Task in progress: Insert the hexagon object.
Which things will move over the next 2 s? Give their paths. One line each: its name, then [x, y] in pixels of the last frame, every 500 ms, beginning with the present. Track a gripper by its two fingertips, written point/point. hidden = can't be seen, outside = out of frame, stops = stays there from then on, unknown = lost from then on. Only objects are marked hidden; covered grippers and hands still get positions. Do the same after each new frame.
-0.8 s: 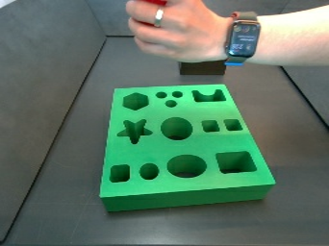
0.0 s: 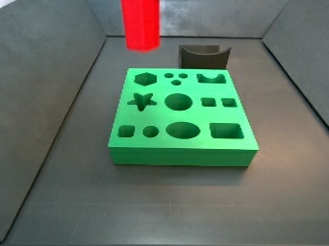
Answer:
red hexagonal peg: [140, 15] [149, 33] [147, 49] [149, 62] [151, 72]
green block with shaped holes: [181, 112] [181, 112] [181, 112] [184, 113] [187, 115]
robot gripper: outside [132, 25]/[166, 32] [132, 42]/[160, 48] [135, 55]/[162, 61] [138, 66]/[163, 72]

